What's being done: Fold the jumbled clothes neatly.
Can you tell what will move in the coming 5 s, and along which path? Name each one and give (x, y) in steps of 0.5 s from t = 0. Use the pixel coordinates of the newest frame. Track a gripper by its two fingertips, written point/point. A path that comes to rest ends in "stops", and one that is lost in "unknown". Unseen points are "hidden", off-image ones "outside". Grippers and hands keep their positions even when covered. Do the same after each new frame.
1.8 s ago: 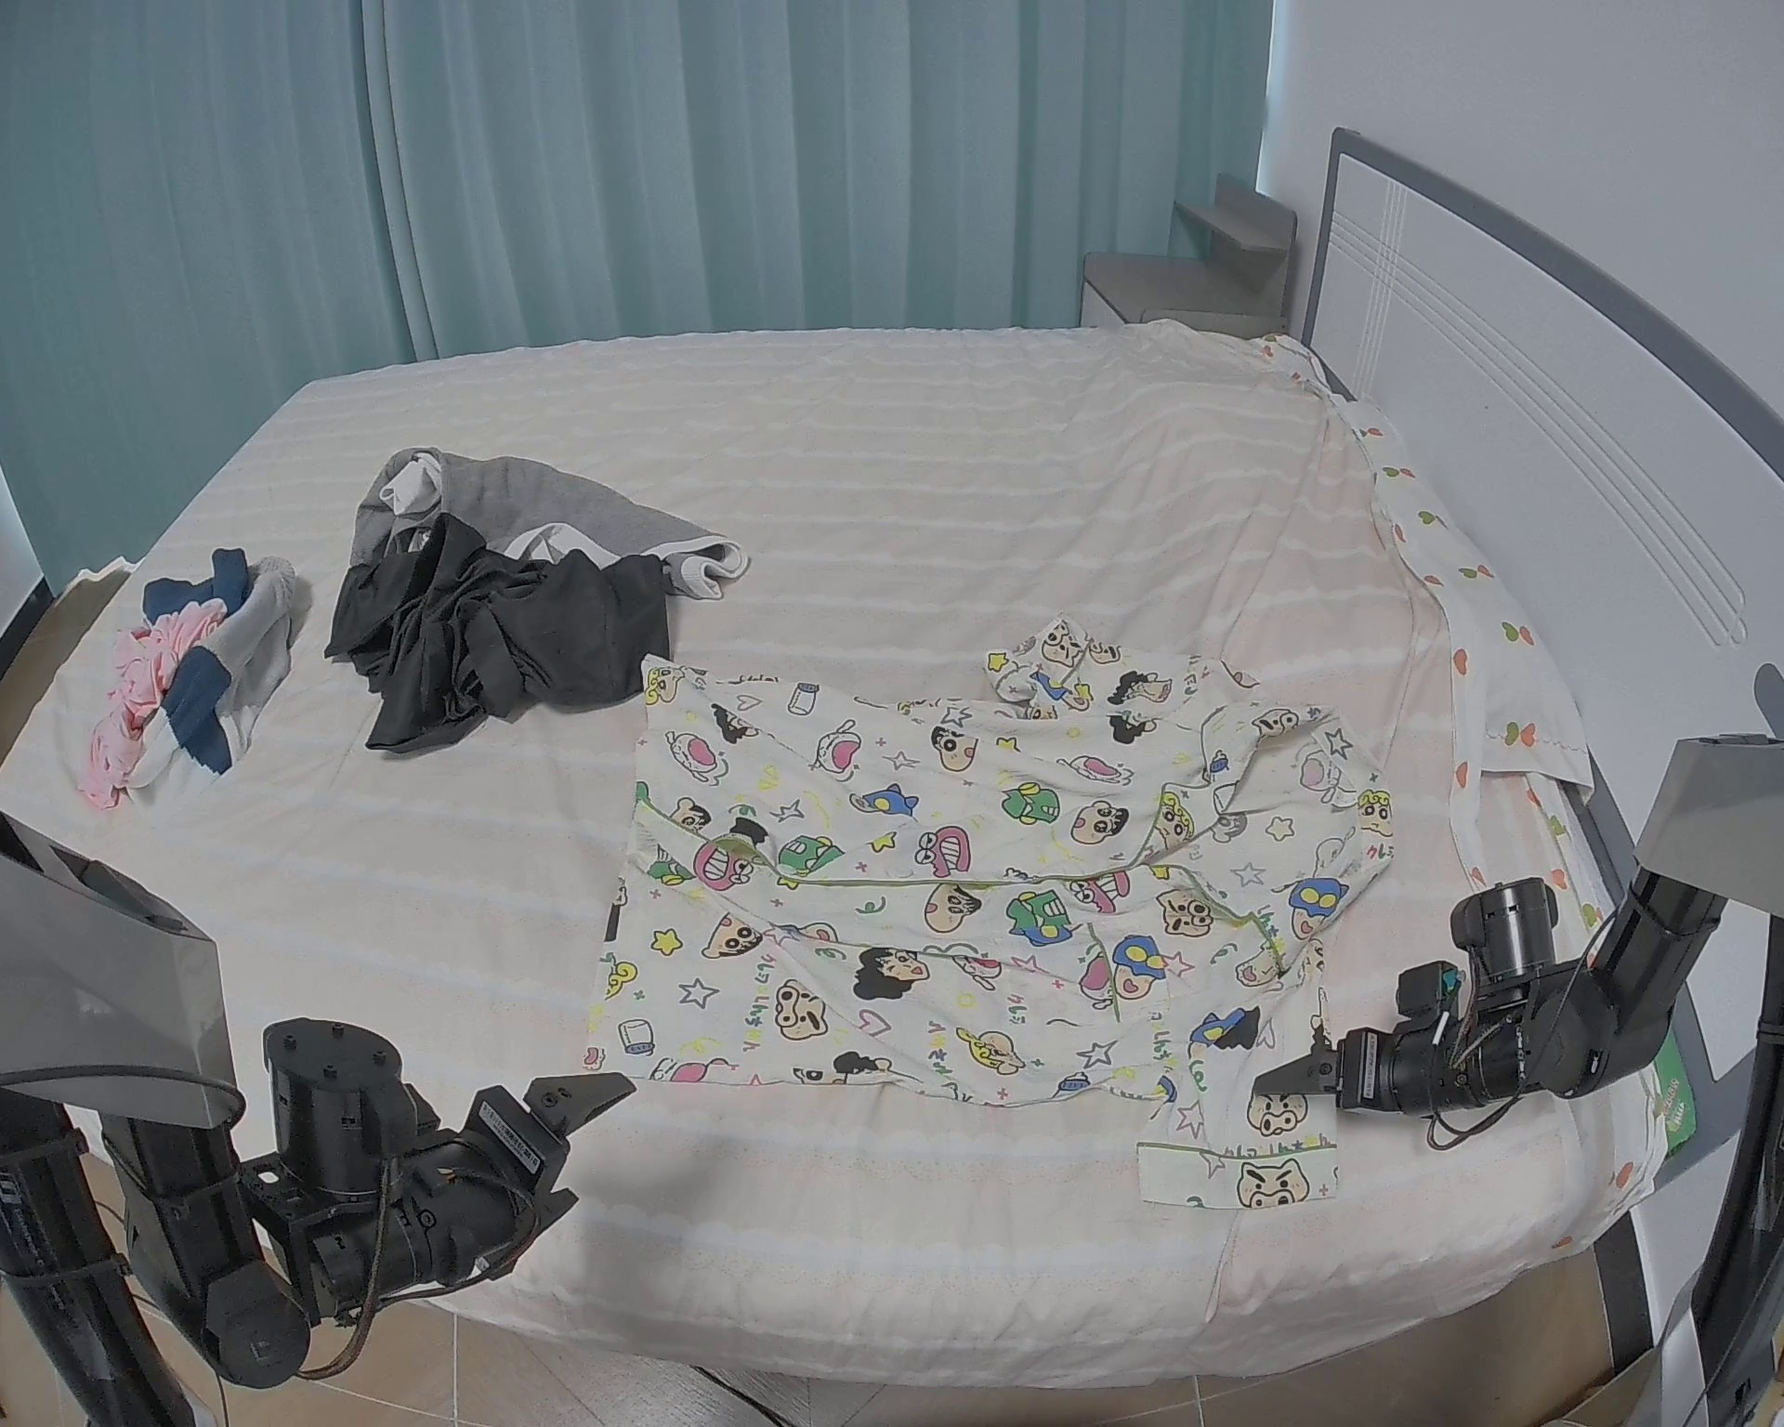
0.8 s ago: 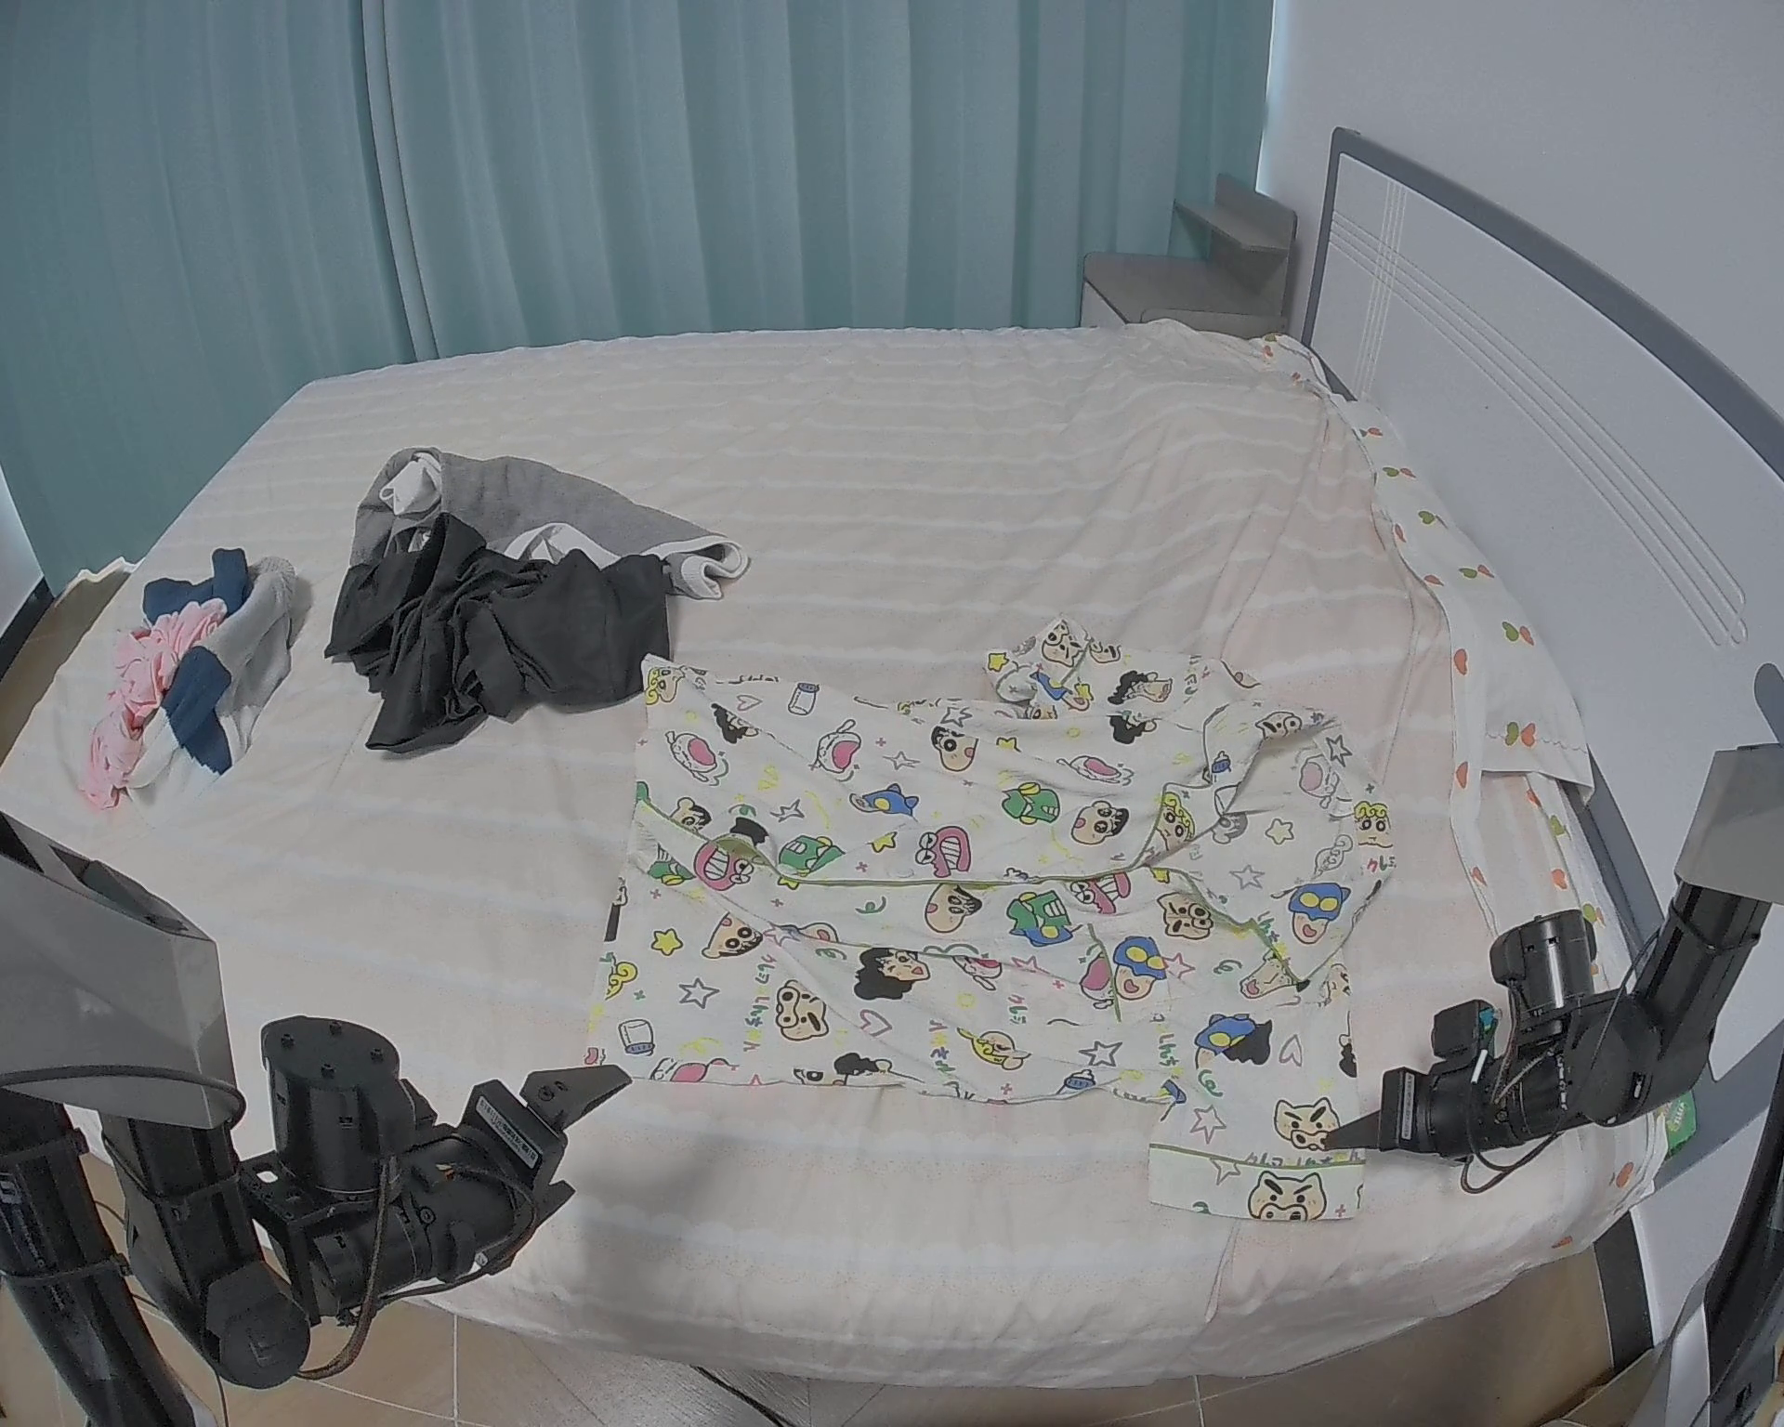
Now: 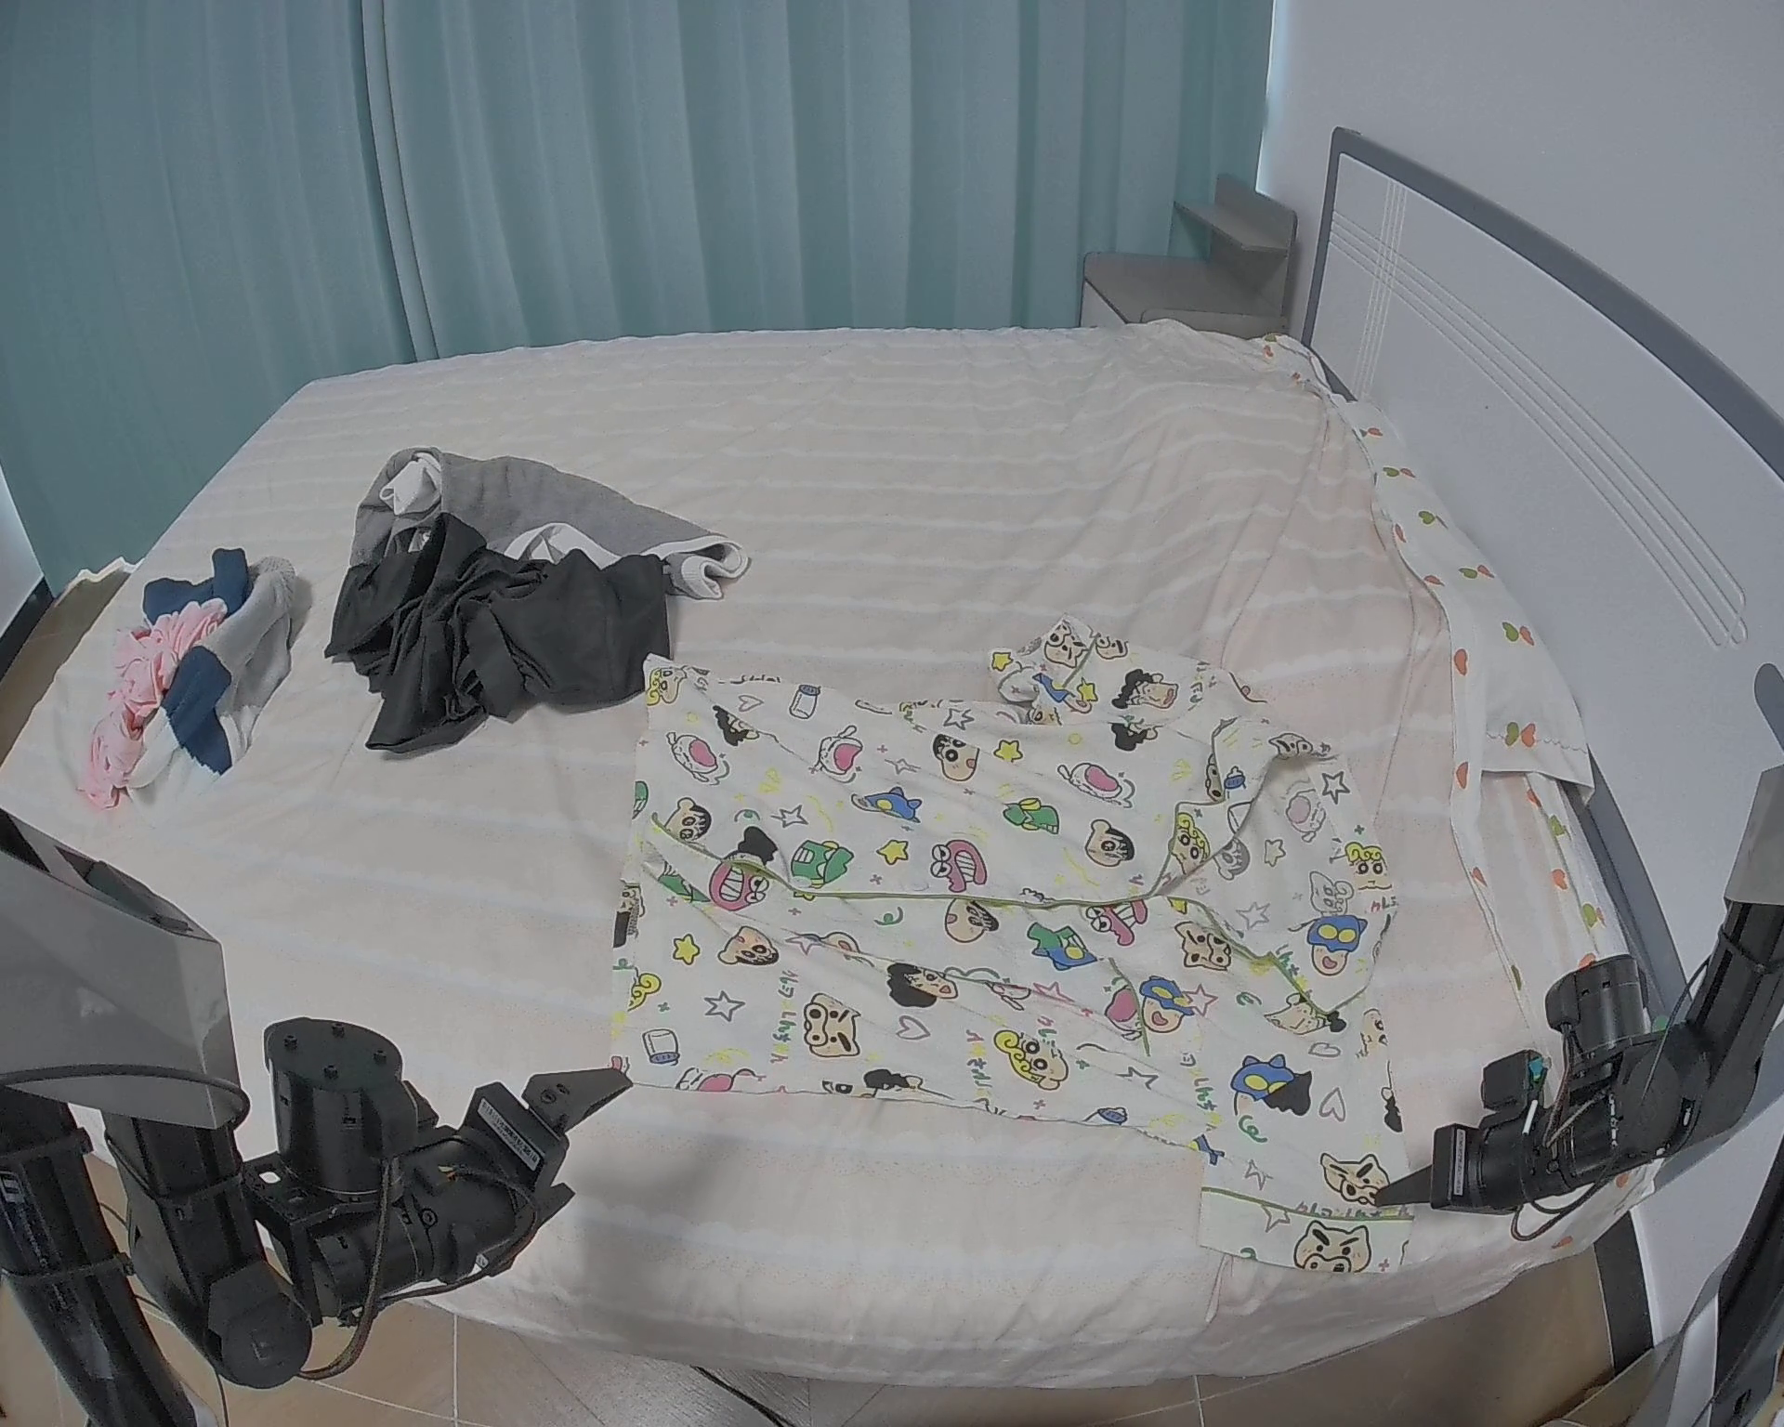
white cartoon-print pajama shirt: (1017, 914) (1021, 918) (1024, 923) (1026, 925) (1026, 925) (1026, 925) (1021, 937) (1012, 959) (1003, 989) stops
robot's left gripper: (566, 1185)/(618, 1080) (570, 1203)/(631, 1103) (613, 1140)/(675, 1041) (636, 1114)/(714, 1033) (640, 1092)/(725, 1021) (674, 1053)/(692, 1038) (656, 1063)/(659, 1060) (625, 1132)/(629, 1129) (603, 1204)/(607, 1201) (591, 1201)/(628, 1171) (540, 1153)/(622, 1072)
robot's right gripper: (1381, 1184)/(1383, 1184) (1397, 1209)/(1400, 1209) (1388, 1215)/(1391, 1215) (1390, 1206)/(1393, 1205) (1389, 1200)/(1392, 1200) (1390, 1201)/(1393, 1200) (1394, 1194)/(1397, 1194) (1394, 1231)/(1397, 1230) (1396, 1259)/(1399, 1259) (1378, 1242)/(1412, 1232) (1371, 1178)/(1454, 1167)

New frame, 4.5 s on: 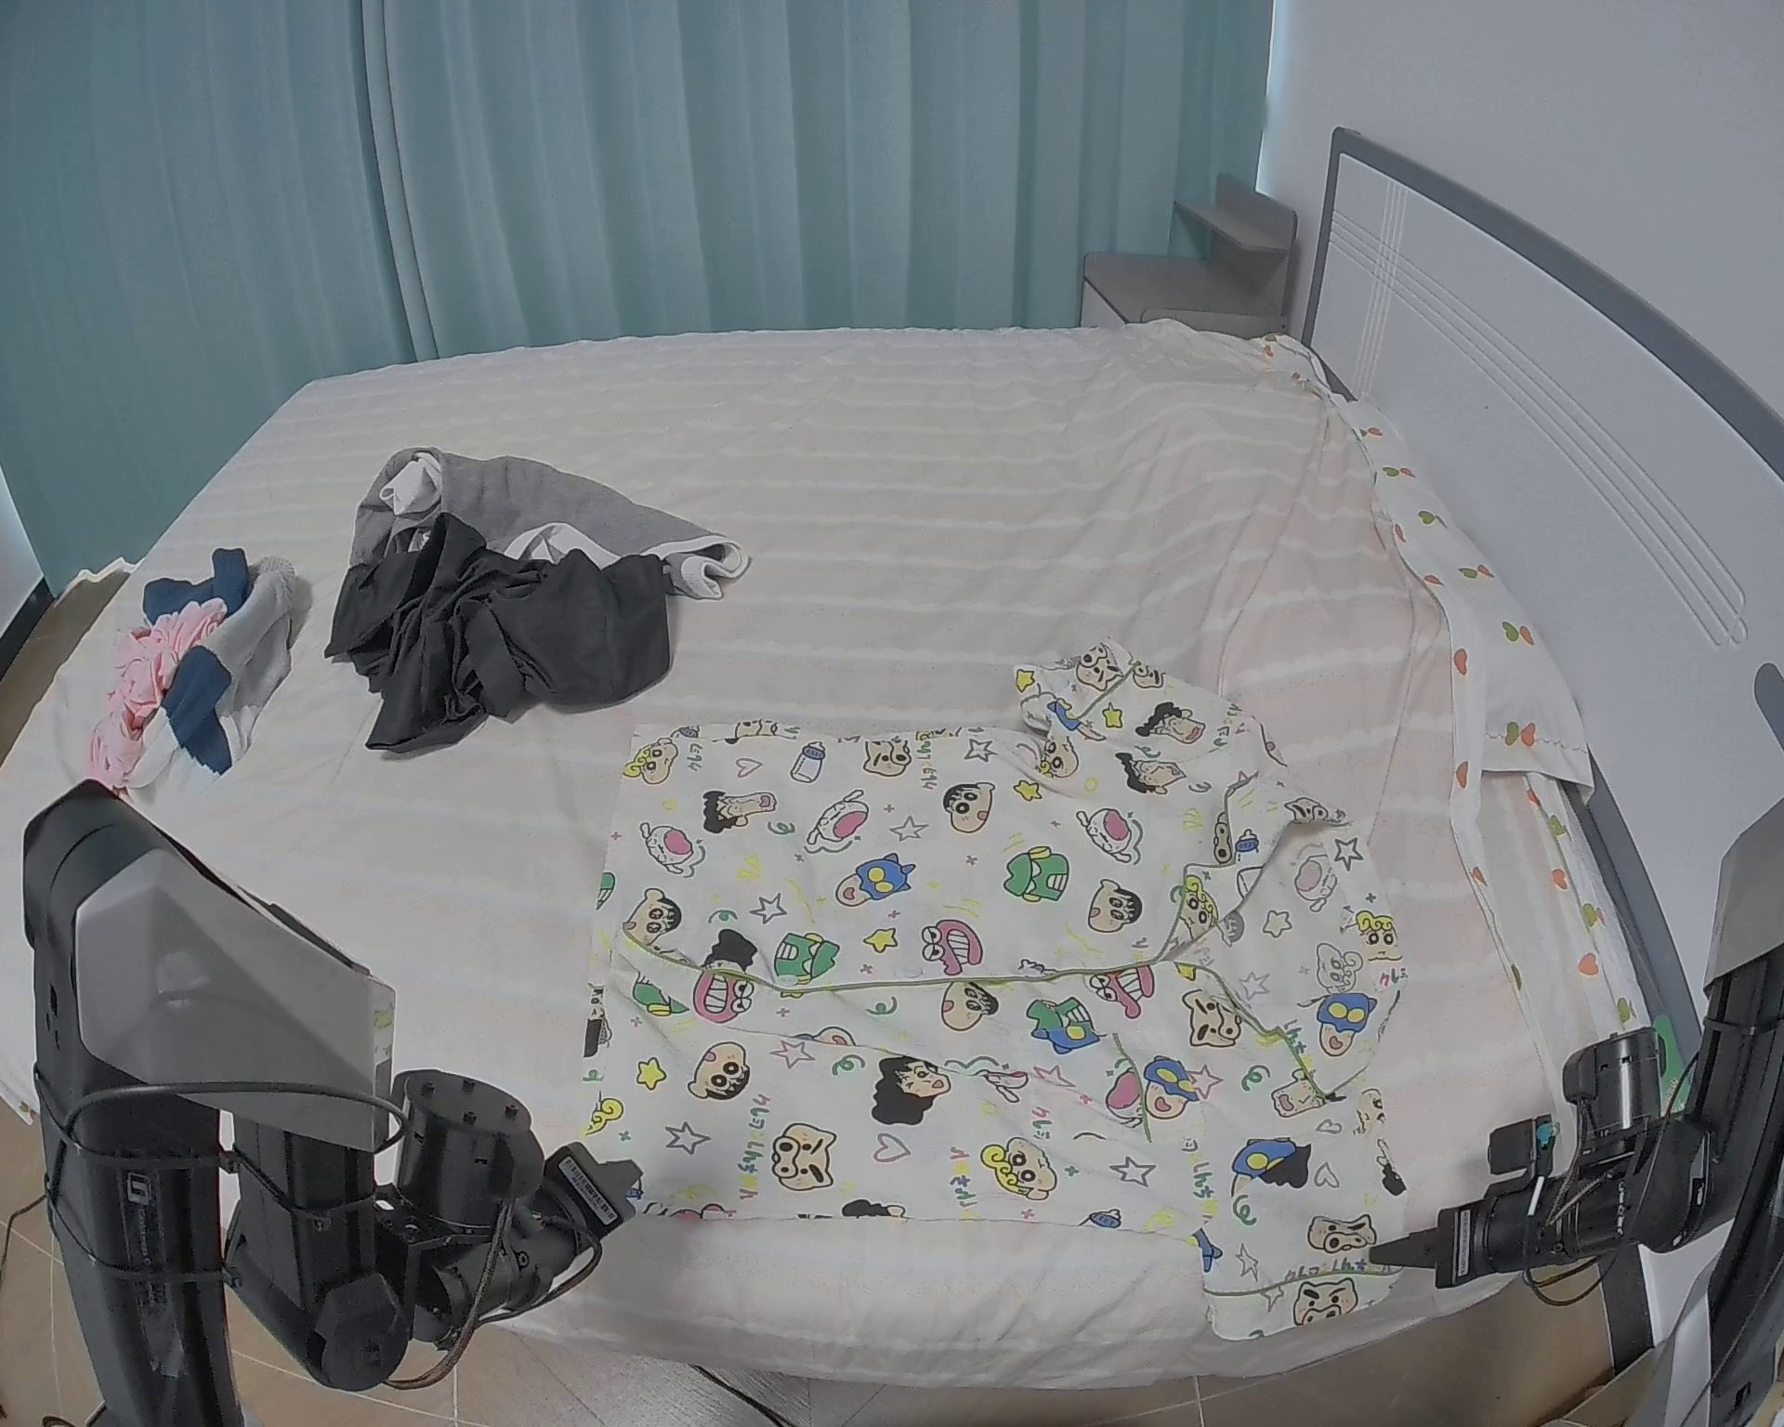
white cartoon-print pajama shirt: (1003, 989) (1003, 989) (1001, 945) (1003, 1012) (1000, 1101) (995, 1196) (995, 1190) (994, 1169) (993, 1147) (992, 1131) (992, 1126)
robot's left gripper: (591, 1201)/(628, 1171) (540, 1153)/(622, 1072) (514, 1059)/(583, 964) (513, 1049)/(580, 952) (516, 1059)/(583, 963) (519, 1068)/(589, 973) (522, 1082)/(592, 988) (524, 1094)/(596, 1001) stops
robot's right gripper: (1378, 1242)/(1412, 1232) (1371, 1178)/(1454, 1167) (1408, 1078)/(1487, 1076) (1384, 949)/(1454, 971) (1330, 832)/(1404, 863) (1261, 797)/(1348, 828) (1174, 792)/(1274, 796) (1121, 818)/(1224, 807) (1119, 823)/(1222, 811) (1121, 804)/(1224, 794) (1119, 776)/(1222, 770)

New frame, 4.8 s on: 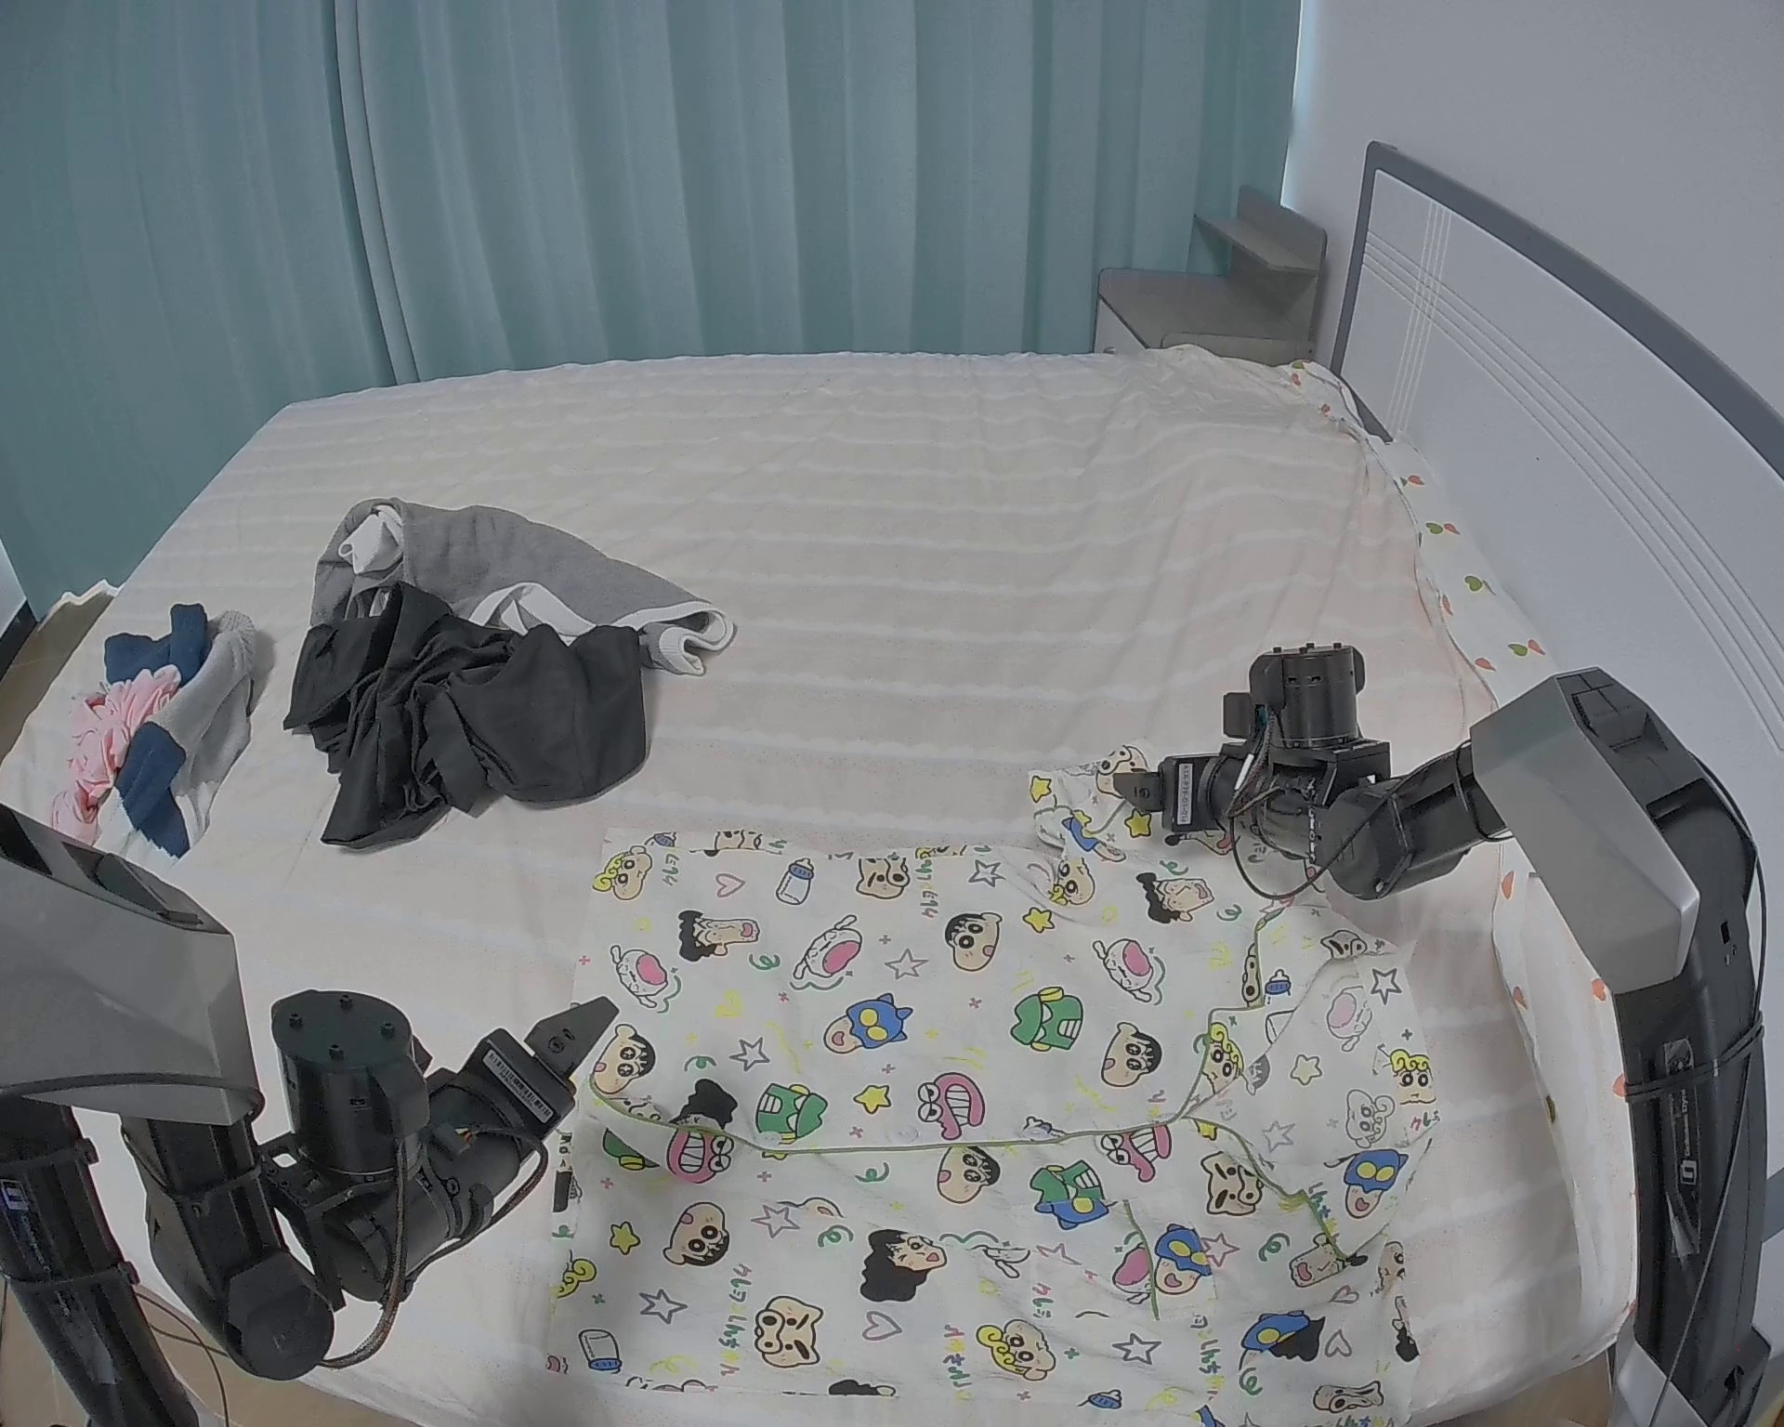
robot's right gripper: (1118, 766)/(1222, 760) (1118, 785)/(1222, 777) (1173, 795)/(1178, 795) (1190, 762)/(1194, 762) (1234, 714)/(1238, 714) (1209, 703)/(1294, 708) (1164, 695)/(1267, 699) (1146, 721)/(1241, 721) (1205, 701)/(1210, 701) (1241, 658)/(1245, 658) (1211, 661)/(1313, 678)

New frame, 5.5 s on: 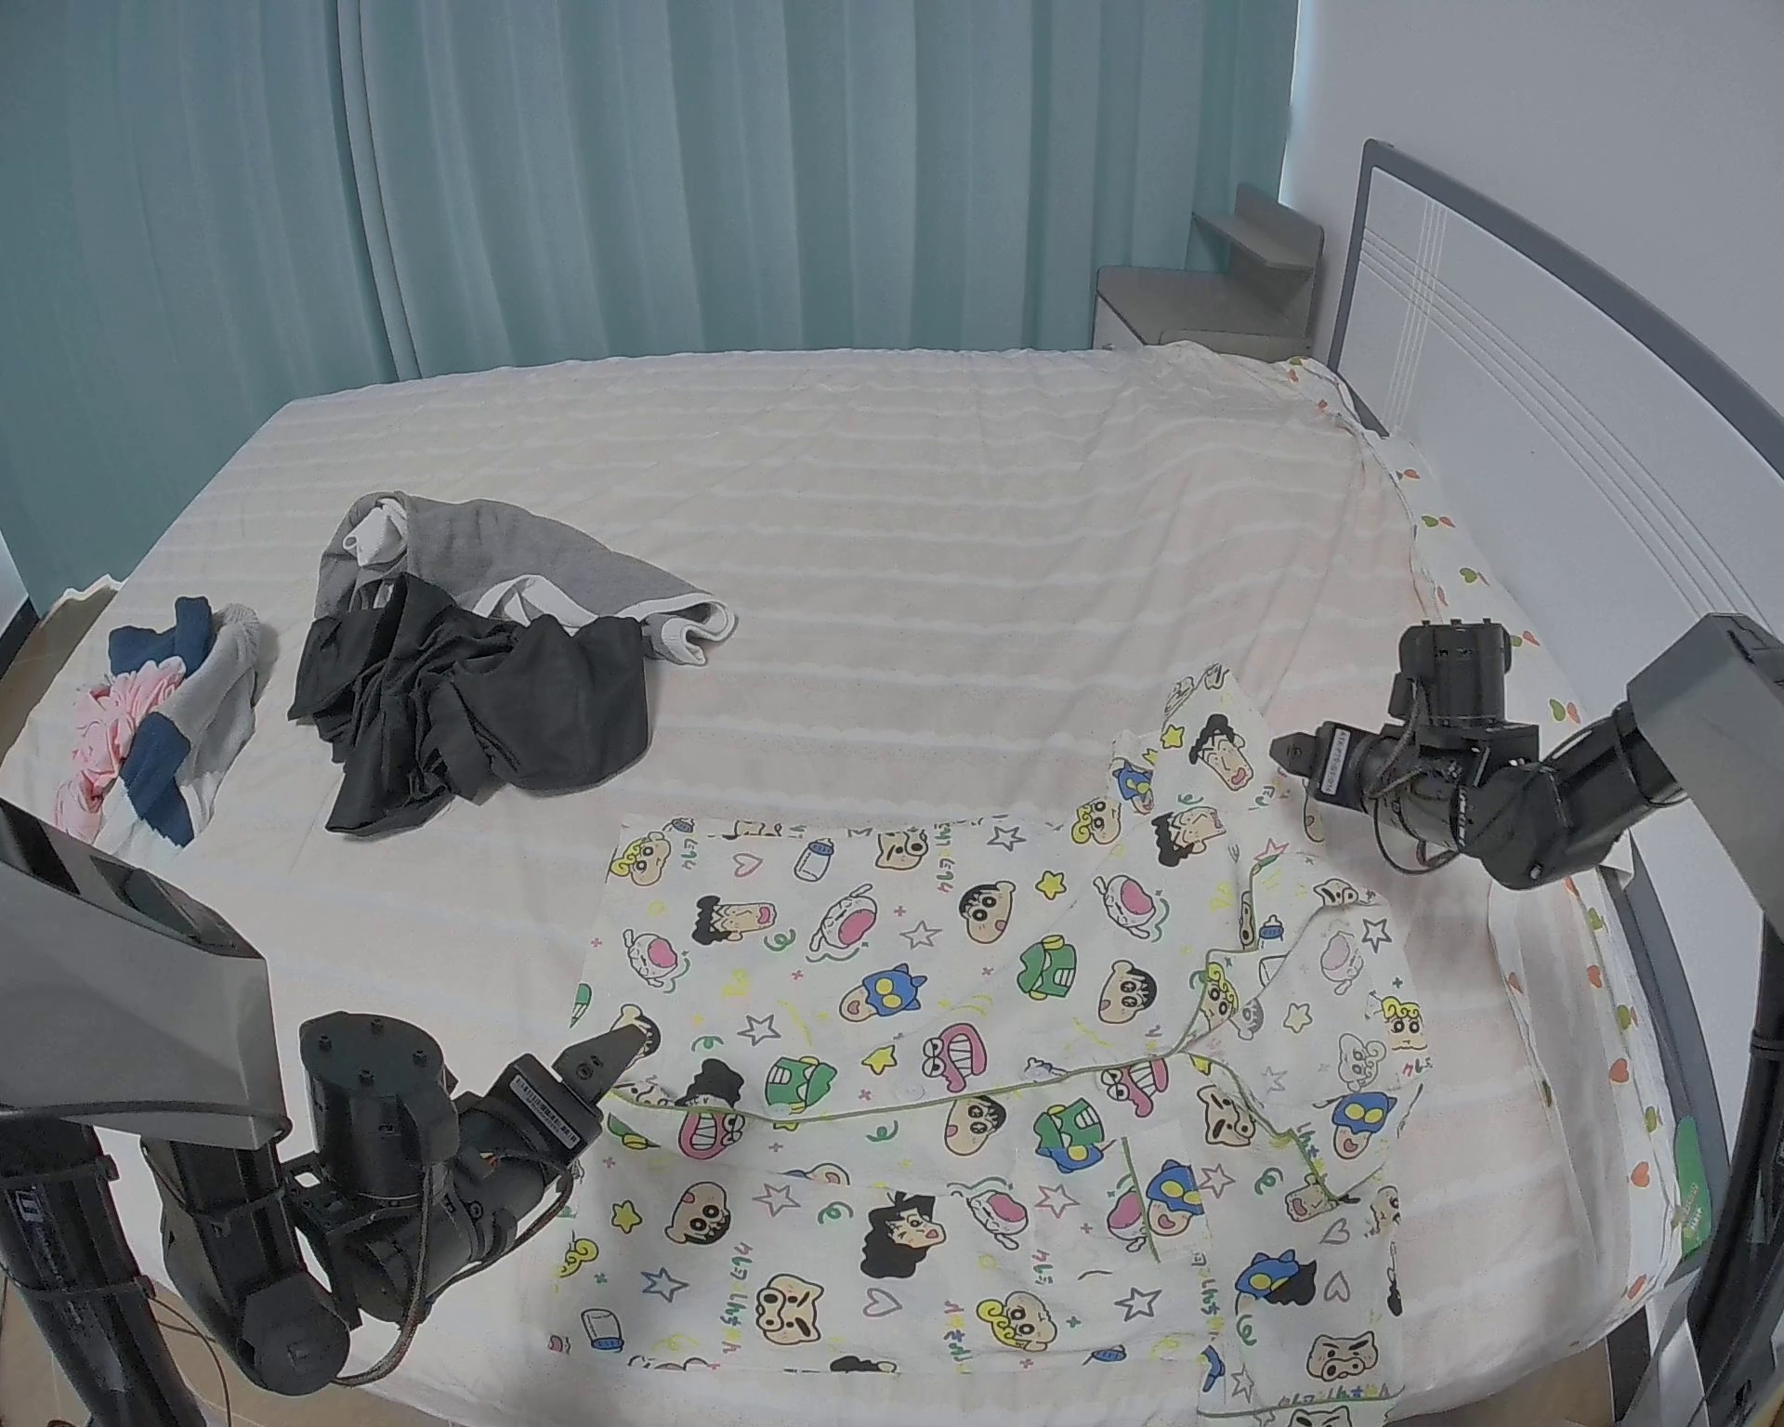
white cartoon-print pajama shirt: (1003, 1081) (1003, 1027) (1003, 995) stops
robot's left gripper: (555, 1124)/(631, 1035) (581, 1132)/(656, 1041) (584, 1242)/(660, 1149) (572, 1272)/(664, 1195) (573, 1255)/(668, 1182) (620, 1205)/(637, 1193) (605, 1224)/(609, 1221) (582, 1222)/(586, 1218) (592, 1229)/(596, 1226) stops
robot's right gripper: (1278, 736)/(1382, 766) (1367, 876)/(1464, 918) (1426, 981)/(1510, 1022) (1432, 975)/(1511, 1024) (1432, 975)/(1511, 1025) (1433, 974)/(1512, 1024) (1428, 988)/(1507, 1036) (1395, 1082)/(1483, 1114) (1341, 1200)/(1436, 1192) (1308, 1227)/(1396, 1213) (1274, 1251)/(1354, 1232)

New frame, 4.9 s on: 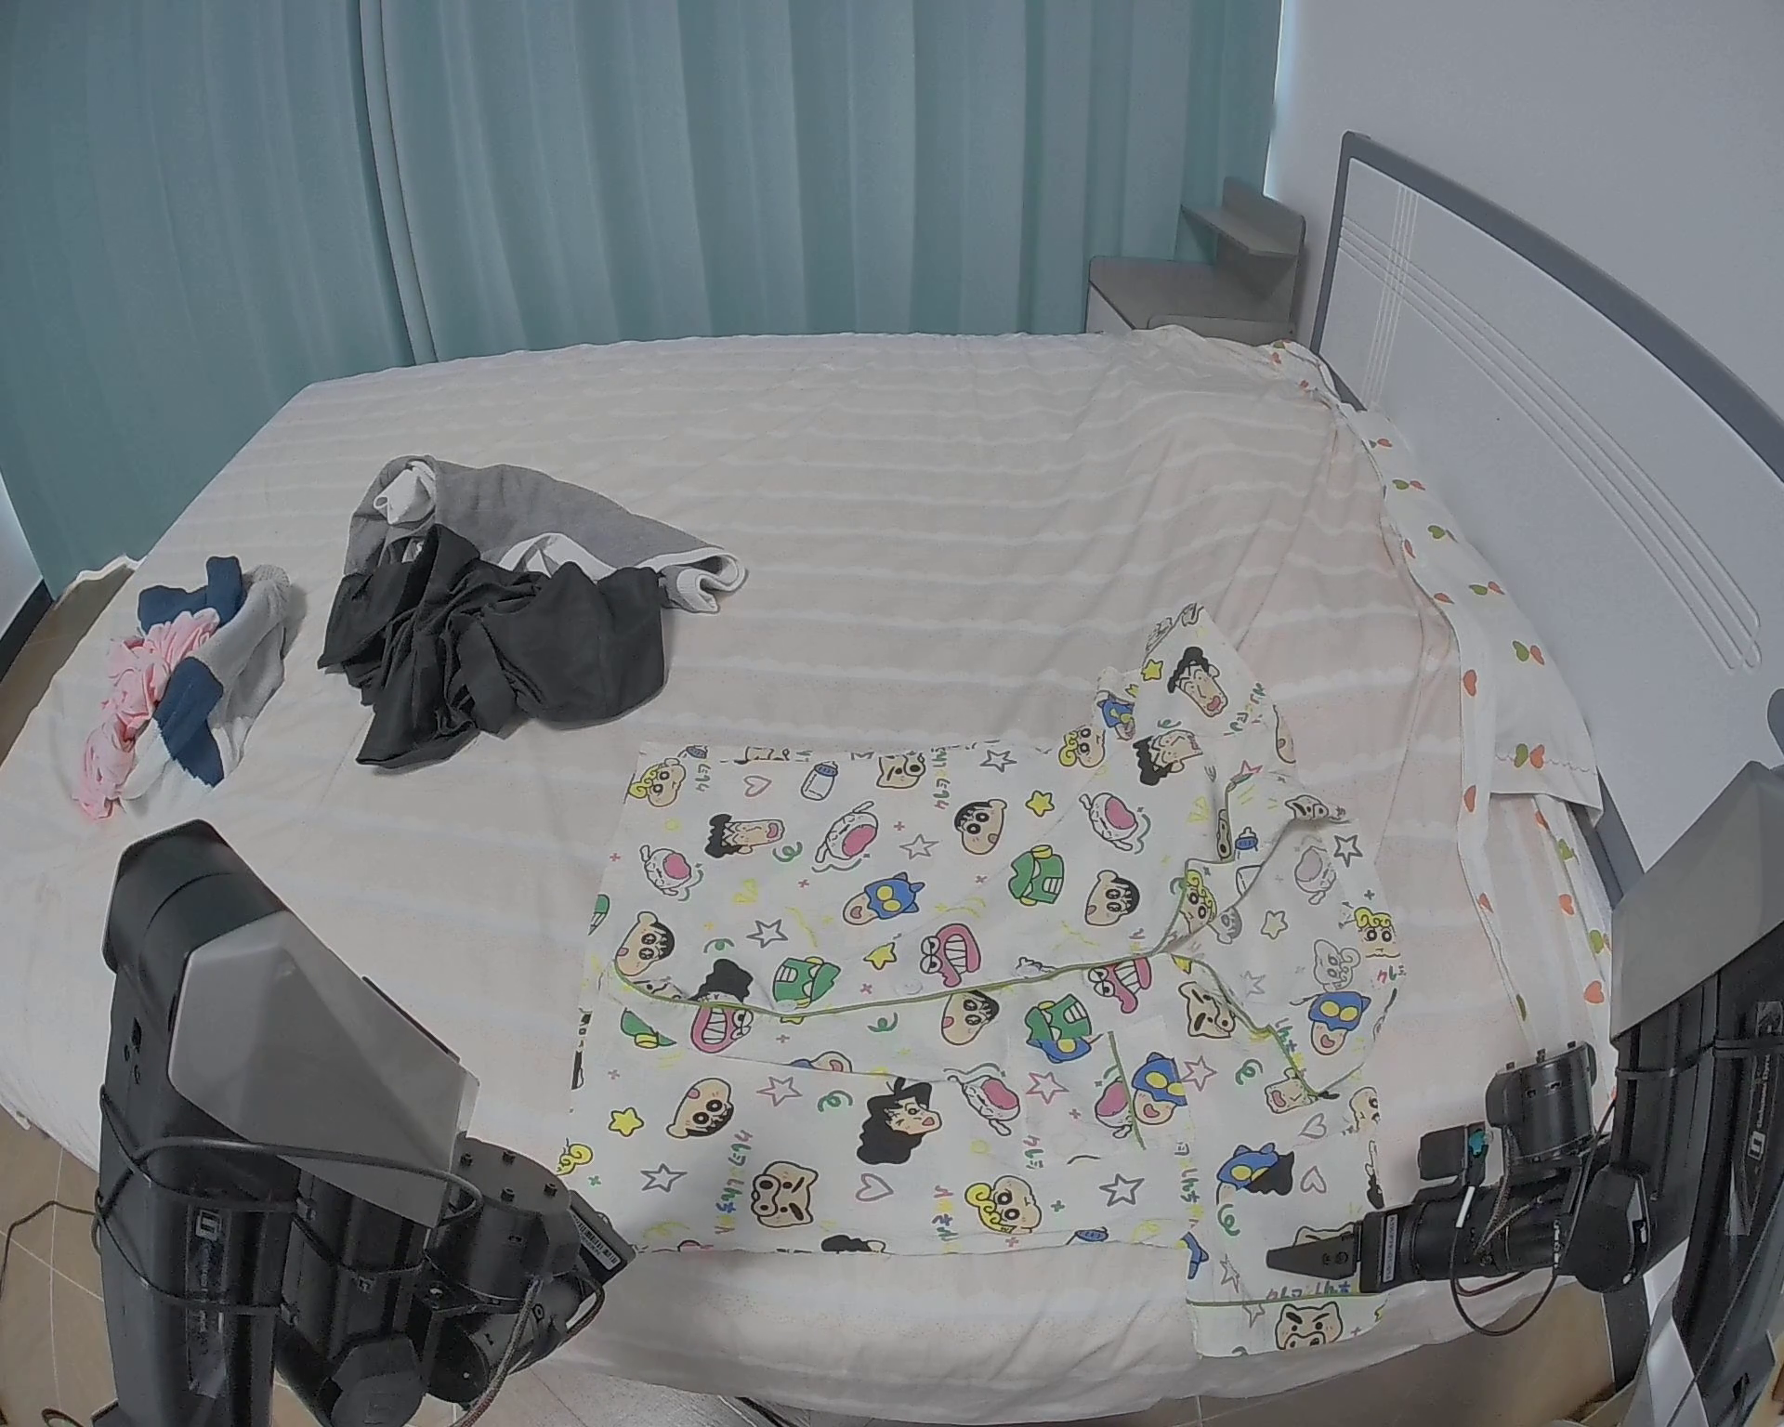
white cartoon-print pajama shirt: (1001, 995) (1002, 997) (1003, 1000) (1003, 1009) (1003, 1026) (1006, 1042) (1006, 1028) (1005, 1010) (1002, 987) (1001, 968) (1002, 957)
robot's left gripper: (592, 1233)/(596, 1229) (585, 1230)/(589, 1227) (604, 1239)/(608, 1235) (613, 1283)/(617, 1280) (611, 1319)/(616, 1316) (612, 1336)/(617, 1333) (623, 1229)/(628, 1225) (617, 1126)/(621, 1122) (603, 1057)/(607, 1053) (620, 1028)/(624, 1024) (612, 989)/(616, 984)
robot's right gripper: (1272, 1245)/(1361, 1224) (1308, 1255)/(1312, 1254) (1323, 1303)/(1327, 1302) (1340, 1316)/(1344, 1315) (1353, 1352)/(1358, 1351) (1359, 1362)/(1364, 1360) (1362, 1288)/(1366, 1286) (1373, 1134)/(1376, 1133) (1358, 1038)/(1361, 1038) (1339, 956)/(1343, 956) (1319, 912)/(1323, 913)

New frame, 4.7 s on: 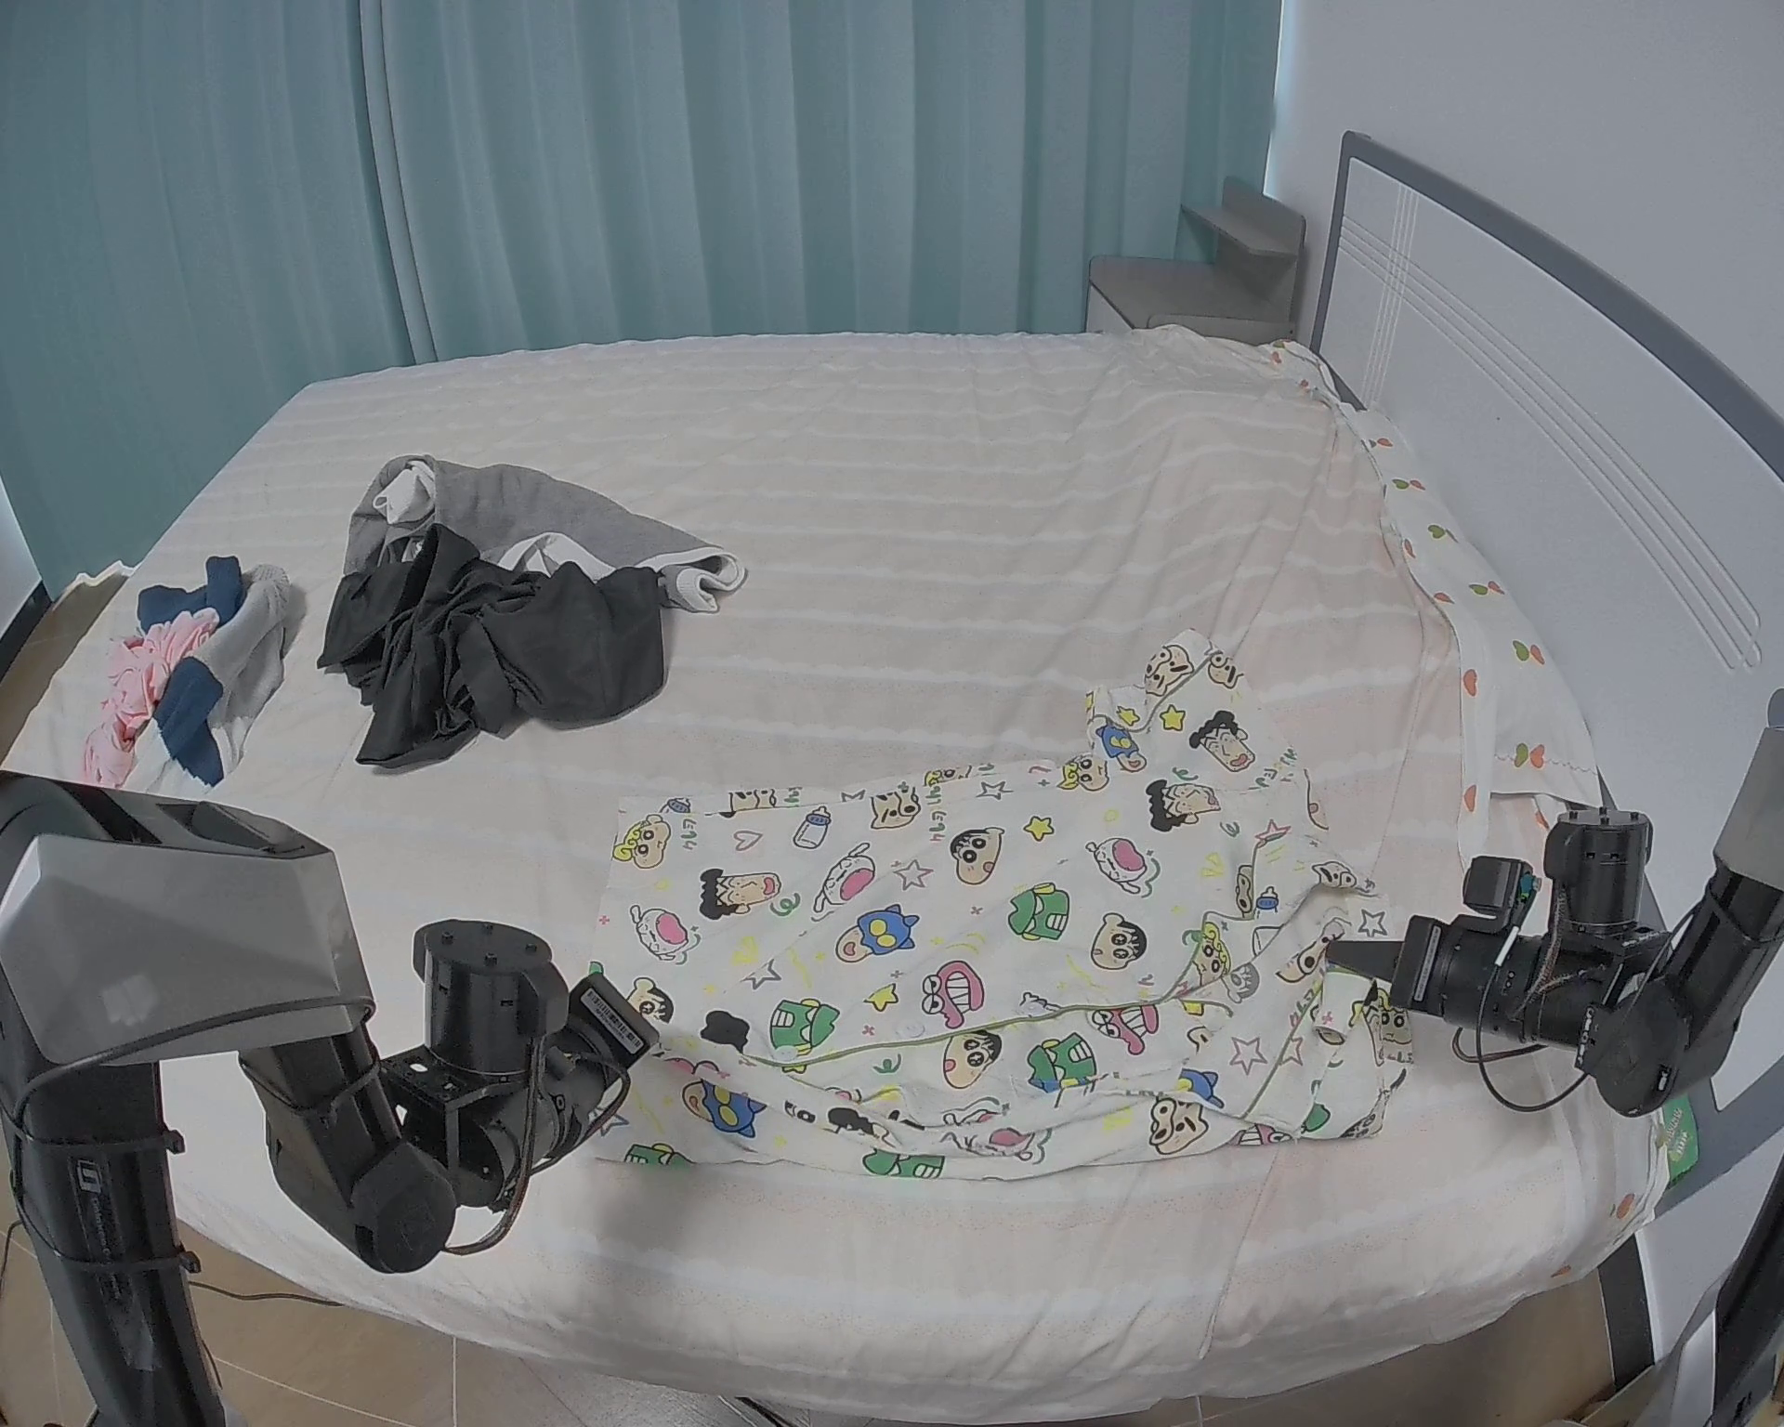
robot's left gripper: (620, 1011)/(624, 1007) (614, 987)/(617, 983) (616, 981)/(619, 977) (609, 977)/(612, 972) (573, 1019)/(630, 916) (552, 994)/(604, 888) (546, 1014)/(600, 907) stops
robot's right gripper: (1330, 936)/(1333, 936) (1314, 903)/(1318, 904) (1315, 879)/(1318, 880) (1320, 869)/(1324, 870) (1296, 855)/(1347, 874) (1339, 792)/(1408, 846) (1209, 942)/(1285, 1008) (1176, 996)/(1257, 1057) (1204, 967)/(1280, 1033) (1186, 948)/(1256, 1029) (1191, 923)/(1245, 1022)

